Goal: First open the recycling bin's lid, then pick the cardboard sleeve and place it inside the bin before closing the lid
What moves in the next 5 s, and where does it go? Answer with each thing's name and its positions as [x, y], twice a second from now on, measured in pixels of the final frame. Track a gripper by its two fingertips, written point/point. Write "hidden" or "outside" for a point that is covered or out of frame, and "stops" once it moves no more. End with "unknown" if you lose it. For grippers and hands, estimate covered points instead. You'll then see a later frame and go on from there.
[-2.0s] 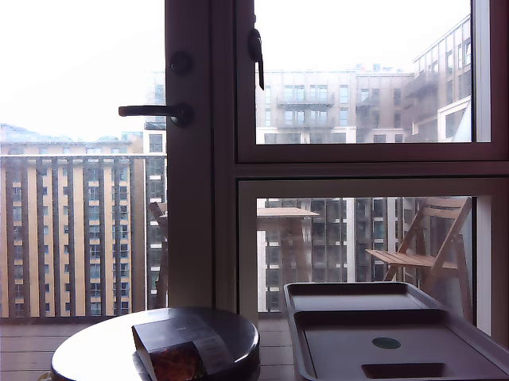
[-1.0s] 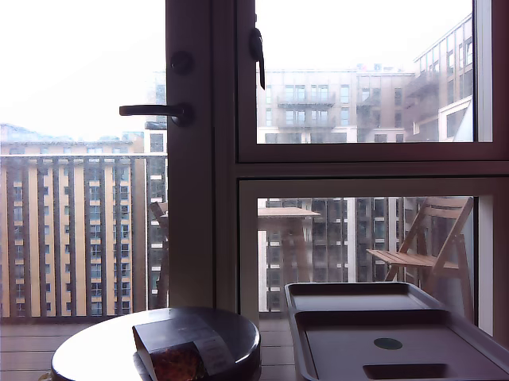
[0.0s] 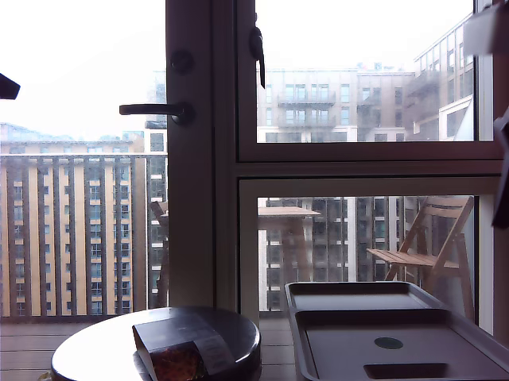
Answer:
grey recycling bin lid: [394, 337] [394, 337] [394, 337] [394, 337] [394, 337] [394, 337] [394, 337] [396, 334] [397, 316] [393, 285] [387, 257]
left gripper: [16, 97]/[20, 87] [52, 198]/[56, 187] [84, 239]/[89, 208] [99, 232]/[102, 200] [101, 229]/[103, 197] [102, 227]/[103, 194] [104, 222]/[105, 190] [104, 222]/[105, 190] [104, 222]/[105, 190] [96, 251]/[110, 229] [78, 334]/[127, 314]
right gripper: [495, 226]/[507, 250] [462, 280]/[483, 311] [447, 315]/[468, 350] [413, 332]/[432, 363] [409, 366]/[429, 378] [406, 379]/[423, 379] [406, 379]/[413, 379] [418, 379]/[423, 379] [401, 338]/[406, 344] [393, 286]/[398, 291] [386, 246]/[391, 251]

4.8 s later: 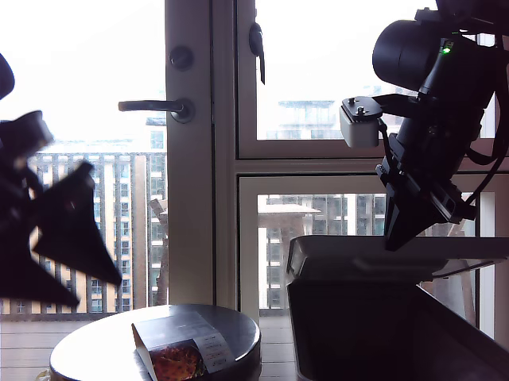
printed cardboard sleeve: [182, 349] [182, 349] [182, 349] [182, 348] [182, 348] [184, 346] [188, 342] stops
left gripper: [78, 303]/[120, 283] [78, 379]/[137, 362] [110, 379]/[161, 359] [142, 379]/[185, 356] [160, 379]/[199, 352] [167, 379]/[198, 353] [181, 378]/[192, 368] [209, 362]/[215, 358] [226, 337]/[233, 333] [172, 323]/[184, 310] [132, 314]/[154, 290]
right gripper: [386, 246]/[391, 251] [386, 246]/[391, 251] [385, 245]/[390, 250] [384, 245]/[389, 250] [383, 244]/[388, 249] [383, 244]/[387, 249] [383, 244]/[387, 249] [383, 244]/[387, 249] [383, 244]/[387, 249] [379, 243]/[384, 248] [375, 241]/[380, 246]

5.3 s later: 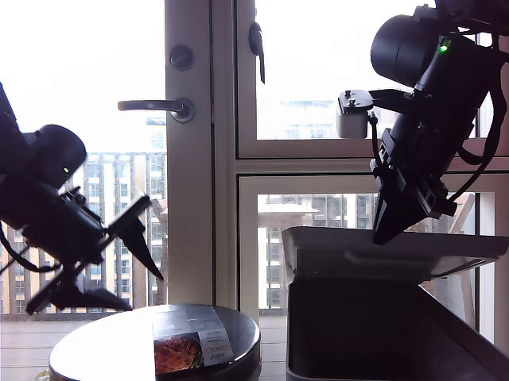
printed cardboard sleeve: [189, 341] [189, 341] [189, 341] [193, 341] [199, 340] [204, 337] [207, 334] [186, 330] [183, 335] [180, 340] [179, 342]
left gripper: [132, 310]/[163, 280] [154, 341]/[187, 312] [145, 352]/[180, 324] [155, 355]/[185, 330] [171, 350]/[194, 330] [179, 338]/[186, 334] [187, 325]/[191, 323] [185, 282]/[188, 278] [159, 300]/[175, 290] [133, 318]/[161, 303] [128, 334]/[161, 316]

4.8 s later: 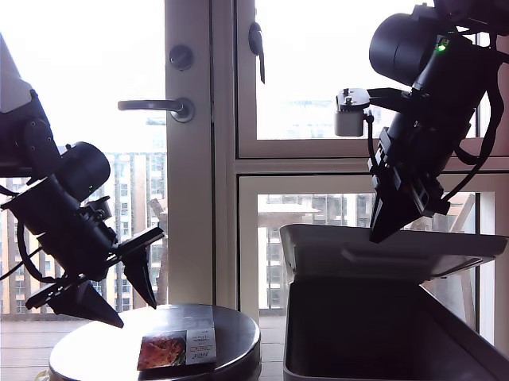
printed cardboard sleeve: [179, 342] [179, 342] [192, 339] [202, 333] [202, 327] [186, 319] [200, 311] [243, 312] [285, 317] [291, 318] [297, 318]
left gripper: [122, 326]/[156, 309] [139, 350]/[171, 331] [163, 361]/[189, 339] [178, 344]/[192, 334] [182, 325]/[188, 323] [167, 305]/[176, 303] [192, 296]/[199, 293] [244, 296]/[250, 292] [296, 310]/[302, 305] [307, 323]/[320, 308] [318, 336]/[337, 311]
right gripper: [370, 238]/[375, 243] [368, 236]/[374, 241] [367, 235]/[372, 240] [365, 234]/[371, 239] [364, 233]/[370, 238] stops

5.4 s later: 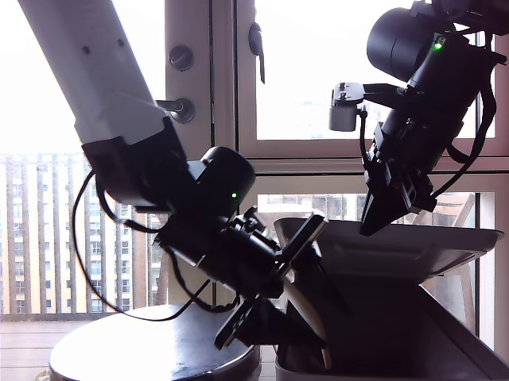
grey recycling bin lid: [379, 248] [383, 248] [377, 243] [375, 224] stops
printed cardboard sleeve: [301, 319] [303, 314] [296, 312] [292, 311] [291, 311] [286, 308] stops
left gripper: [325, 346]/[350, 313] [314, 345]/[344, 323] [314, 351]/[350, 339] [314, 359]/[349, 348] [291, 371]/[322, 358] [299, 329]/[326, 320] [285, 313]/[304, 306] [270, 298]/[281, 294] [263, 285]/[268, 283] [286, 279]/[291, 275] [272, 262]/[282, 256]
right gripper: [360, 231]/[366, 236] [366, 228]/[372, 233] [360, 226]/[365, 231] [351, 184]/[357, 189] [355, 176]/[360, 181] stops

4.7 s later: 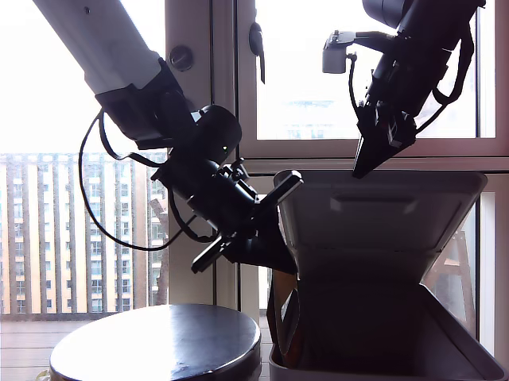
grey recycling bin lid: [375, 221] [375, 221] [375, 221] [375, 221] [375, 221] [375, 221] [375, 221] [375, 221] [377, 223] [381, 231] [383, 237]
left gripper: [293, 274]/[297, 271] [258, 255]/[271, 247] [273, 254]/[305, 244] [256, 278]/[288, 271] [273, 278]/[289, 274] [281, 285]/[287, 282] [274, 300]/[282, 296] [266, 315]/[277, 310] [237, 297]/[246, 293] [201, 213]/[206, 211] [204, 148]/[209, 145]
right gripper: [353, 174]/[358, 179] [353, 174]/[358, 179] [353, 174]/[358, 179] [353, 174]/[358, 179] [353, 174]/[358, 179] [353, 174]/[358, 179] [353, 173]/[358, 178] [353, 173]/[358, 178] [356, 177]/[361, 181] [364, 190]/[369, 194] [367, 202]/[373, 206]

